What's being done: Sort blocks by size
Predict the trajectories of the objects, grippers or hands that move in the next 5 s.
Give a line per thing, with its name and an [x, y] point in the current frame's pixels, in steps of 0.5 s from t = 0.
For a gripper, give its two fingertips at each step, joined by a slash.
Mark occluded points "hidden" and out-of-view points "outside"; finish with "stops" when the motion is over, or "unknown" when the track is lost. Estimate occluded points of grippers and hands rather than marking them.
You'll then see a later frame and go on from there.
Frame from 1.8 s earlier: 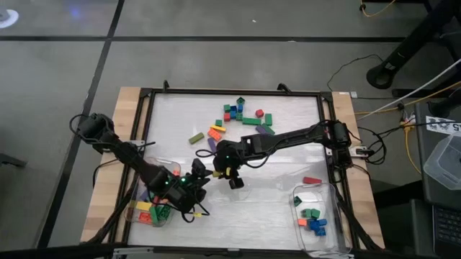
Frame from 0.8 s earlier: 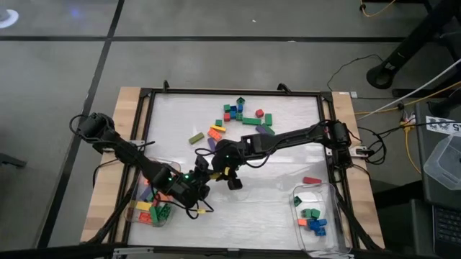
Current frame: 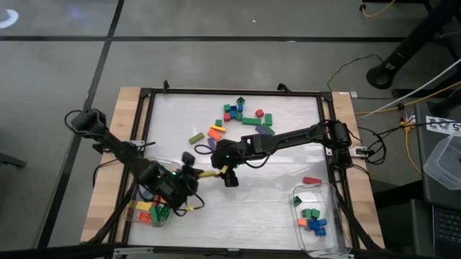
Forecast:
yellow bar block: [207, 174] [173, 184] [156, 177] [153, 176] hidden hidden hidden hidden hidden hidden hidden
purple bar block: [212, 145] hidden hidden [210, 144] [210, 144] [197, 157] [194, 161] [194, 162] [194, 162] [193, 160] [191, 157]
robot's left gripper: [204, 172]/[204, 174] [172, 183]/[172, 185] [155, 177]/[157, 184] [155, 176]/[157, 184] [164, 168]/[166, 176] [173, 163]/[176, 170] [180, 163]/[182, 171] stops
robot's right gripper: [215, 176]/[213, 165] [211, 153]/[215, 144] [211, 148]/[217, 142] [210, 149]/[217, 144] [213, 149]/[214, 147] [197, 161]/[198, 158] [193, 166]/[194, 164] [193, 167]/[196, 159] [197, 169]/[201, 159] [198, 165]/[201, 160] [197, 162]/[198, 157]

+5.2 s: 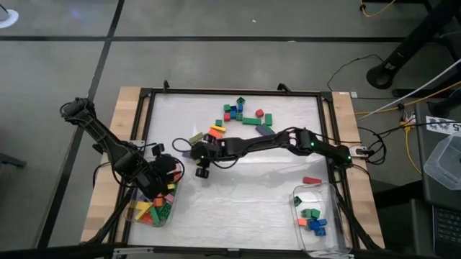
purple bar block: [189, 155] [184, 148] [183, 153] [182, 155] [180, 170] [172, 178] stops
robot's left gripper: [180, 163]/[182, 171] [182, 159]/[182, 167] [183, 153]/[183, 160] [178, 157]/[178, 165] [169, 173]/[168, 181] [162, 182]/[161, 190] [162, 183]/[162, 191] [178, 152]/[181, 159] [192, 132]/[195, 139] [195, 134]/[197, 140] [197, 134]/[199, 140]
robot's right gripper: [195, 158]/[197, 154] [191, 150]/[192, 145] [189, 156]/[190, 150] [190, 159]/[190, 154] [182, 176]/[181, 171] [174, 181]/[173, 175] [173, 181]/[172, 170] [206, 163]/[205, 150] [246, 150]/[247, 137] [279, 141]/[283, 128] [286, 150]/[291, 140]

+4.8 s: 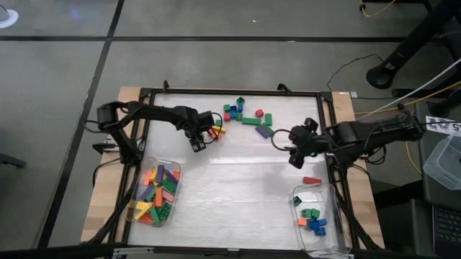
olive green bar block: hidden [196, 138] [197, 137] [193, 143] [161, 181] [150, 189] stops
robot's left gripper: [195, 134]/[198, 140] [197, 136]/[199, 142] [199, 136]/[200, 139] [179, 158]/[180, 161] [156, 178]/[158, 183] [150, 178]/[153, 186] [156, 181]/[159, 189] [161, 183]/[163, 190] [176, 187]/[176, 193] [211, 154]/[210, 160] [216, 136]/[217, 144]
robot's right gripper: [285, 148]/[290, 137] [289, 154]/[295, 146] [272, 135]/[281, 129] [261, 123]/[269, 118] [254, 113]/[262, 109] [259, 111]/[268, 107] [257, 114]/[266, 110] [255, 114]/[262, 112] [252, 114]/[257, 112] [248, 135]/[250, 133] [266, 177]/[266, 174]

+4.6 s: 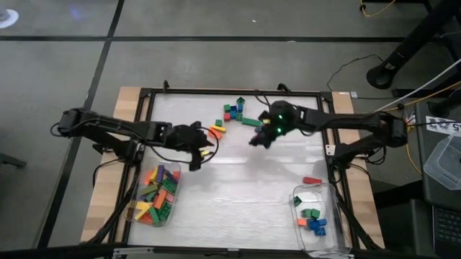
orange studded brick: [215, 135] [215, 135] [215, 135] [215, 135] [217, 134] [218, 134] [218, 134] hidden [220, 140] [216, 142] [216, 144]
robot's left gripper: [214, 147]/[214, 153] [215, 134]/[217, 142] [215, 133]/[217, 140] [215, 133]/[217, 139] [216, 135]/[217, 141] [218, 135]/[217, 141] [219, 130]/[217, 136] [222, 137]/[221, 144] [220, 136]/[218, 143] [218, 139]/[217, 145] [219, 142]/[218, 148]
robot's right gripper: [249, 143]/[251, 140] [273, 186]/[274, 182] [310, 213]/[312, 207] [313, 215]/[317, 207] [311, 214]/[314, 205] [309, 212]/[312, 203] stops

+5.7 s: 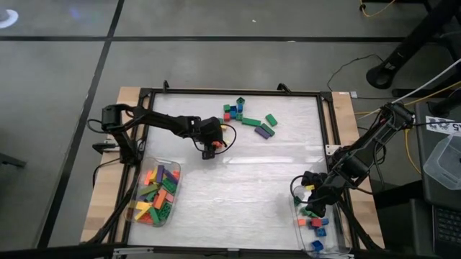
orange studded brick: [215, 142] [216, 142] [198, 152] [169, 173] [151, 180] stops
red bar block: hidden hidden hidden [312, 181] [312, 181] [312, 181] [312, 181] [305, 179] [296, 176] [283, 169] hidden
robot's left gripper: [217, 139]/[218, 148] [218, 142]/[218, 148] [208, 144]/[208, 149] [162, 169]/[164, 176] [158, 171]/[162, 179] [160, 173]/[163, 180] [161, 173]/[164, 180] [161, 173]/[164, 180] [173, 176]/[173, 184] [186, 175]/[185, 183] [194, 168]/[192, 177]
robot's right gripper: [306, 210]/[310, 201] [302, 206]/[304, 196] [291, 191]/[294, 182] [286, 177]/[290, 168] [309, 163]/[314, 156] [310, 171]/[310, 171] [311, 179]/[311, 179] [310, 182]/[310, 182] [293, 174]/[293, 174] [280, 167]/[280, 167] [269, 163]/[269, 163]

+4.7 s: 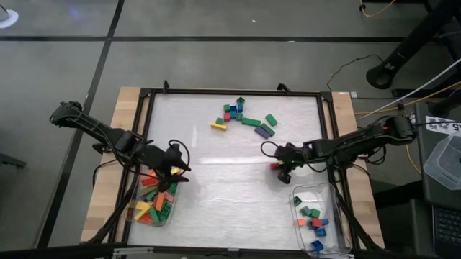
red bar block: [278, 167] hidden hidden [274, 164] [274, 163] [274, 163] [274, 162] [262, 163] [206, 171] [175, 188] [166, 197]
robot's left gripper: [191, 171]/[189, 181] [197, 163]/[197, 172] [234, 158]/[234, 169] [257, 156]/[259, 166] [272, 156]/[274, 165] [270, 156]/[271, 165] [269, 160]/[270, 164] [264, 160]/[264, 163] [208, 166]/[207, 170] [158, 182]/[159, 188] [155, 181]/[157, 191]
robot's right gripper: [275, 167]/[275, 167] [265, 160]/[265, 160] [259, 156]/[259, 156] [272, 151]/[272, 151] [276, 153]/[276, 153] [276, 153]/[276, 153] [276, 153]/[276, 153] [275, 148]/[276, 145] [266, 132]/[272, 126] [263, 132]/[269, 126] [261, 136]/[266, 131]

